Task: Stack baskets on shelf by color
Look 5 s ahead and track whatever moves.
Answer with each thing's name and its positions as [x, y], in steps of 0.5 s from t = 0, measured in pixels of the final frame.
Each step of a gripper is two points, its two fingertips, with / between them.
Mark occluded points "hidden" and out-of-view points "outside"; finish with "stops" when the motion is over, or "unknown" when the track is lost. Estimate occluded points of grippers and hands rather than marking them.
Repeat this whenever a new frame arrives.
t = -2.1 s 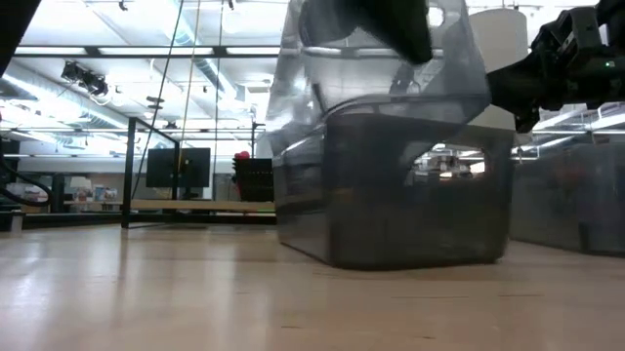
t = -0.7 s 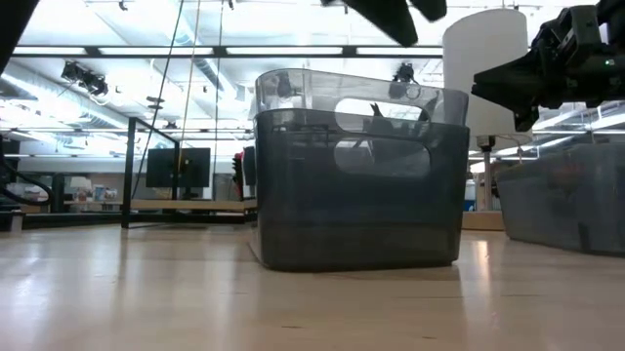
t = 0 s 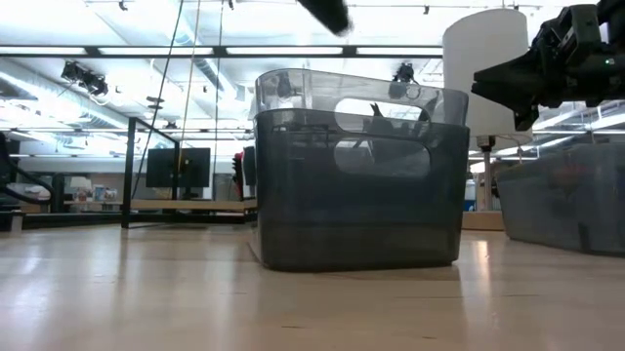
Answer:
translucent gray plastic basket: [586, 199] [586, 199] [586, 199] [586, 199] [586, 199] [586, 199] [584, 178] [581, 144] [565, 88] [491, 29] [421, 25]
left gripper: [348, 29]/[340, 34] [273, 8]/[268, 13] [254, 8]/[249, 10] [234, 9]/[231, 8] [215, 10]/[213, 6] outside outside outside outside outside outside
right gripper: [471, 90]/[475, 75] [471, 89]/[475, 74] [486, 114]/[491, 101] [501, 139]/[506, 129] [516, 164]/[522, 156] [530, 194]/[537, 188] [530, 185]/[538, 180] [521, 150]/[529, 145] [498, 95]/[504, 90] outside [337, 57]/[343, 53]

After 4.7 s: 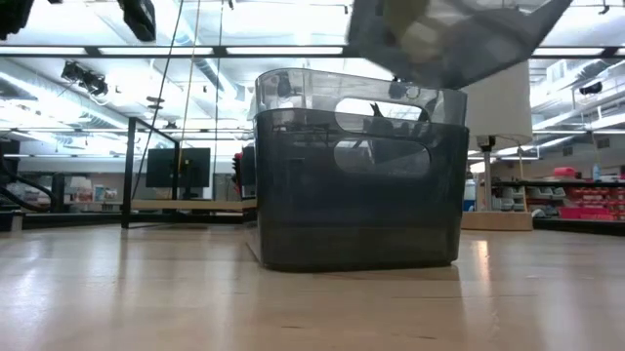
translucent gray plastic basket: [359, 189] [359, 189] [362, 191] [390, 189] [406, 188] [406, 188] [379, 190] [317, 194] [287, 196] stops
translucent gray plastic basket: [360, 152] [360, 152] [363, 151] [390, 144] [405, 140] [405, 140] [378, 147] [318, 162] [287, 171] stops
translucent gray plastic basket: [461, 14] [394, 32] [385, 83] [401, 88] [408, 95] [404, 99] [378, 109] [318, 132] [288, 146] stops
right gripper: outside [337, 57]/[343, 53] [308, 115]/[314, 110] [311, 65]/[319, 61] [309, 44]/[319, 40] [312, 57]/[322, 52] [307, 72]/[316, 68] [279, 95]/[289, 94] [310, 71]/[317, 74] [383, 45]/[388, 47] [426, 55]/[432, 52]

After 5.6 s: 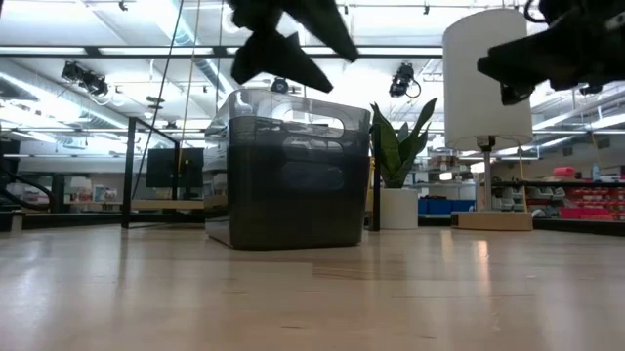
translucent gray plastic basket: [287, 196] [287, 196] [284, 197] [265, 153] [243, 99] [212, 108] [180, 133] [183, 163] [183, 175] stops
translucent gray plastic basket: [287, 171] [287, 171] [285, 171] [265, 125] [240, 67] [212, 82] [184, 114] [186, 147] [185, 161] stops
translucent gray plastic basket: [288, 146] [288, 146] [286, 147] [264, 97] [238, 35] [212, 55] [187, 96] [188, 131] [186, 146] stops
left gripper: [355, 60]/[330, 91] [331, 127]/[312, 130] [302, 163]/[292, 157] [264, 114]/[258, 110] [225, 50]/[220, 47] [193, 69]/[191, 65] [161, 108]/[164, 104] [170, 139]/[174, 135] [181, 132]/[186, 129] [208, 81]/[209, 77] [214, 61]/[211, 56]
right gripper: [478, 66]/[483, 58] [483, 77]/[492, 63] [491, 97]/[500, 86] [503, 112]/[510, 100] [516, 124]/[520, 109] [517, 125]/[521, 110] [516, 123]/[520, 108] [515, 121]/[519, 107] [515, 120]/[519, 106] [515, 120]/[519, 106] [511, 104]/[520, 89]

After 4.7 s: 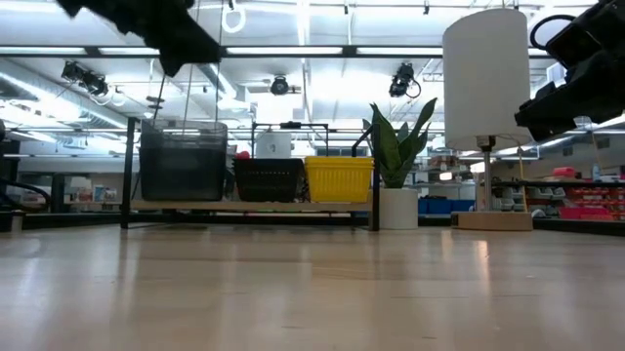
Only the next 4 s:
left gripper: [224, 56]/[221, 52] [208, 64]/[205, 59] [192, 104]/[190, 99] [174, 96]/[172, 91] [168, 88]/[166, 83] stops
right gripper: [515, 120]/[519, 106] [509, 94]/[520, 78] [512, 110]/[523, 96] [511, 109]/[523, 95] stops

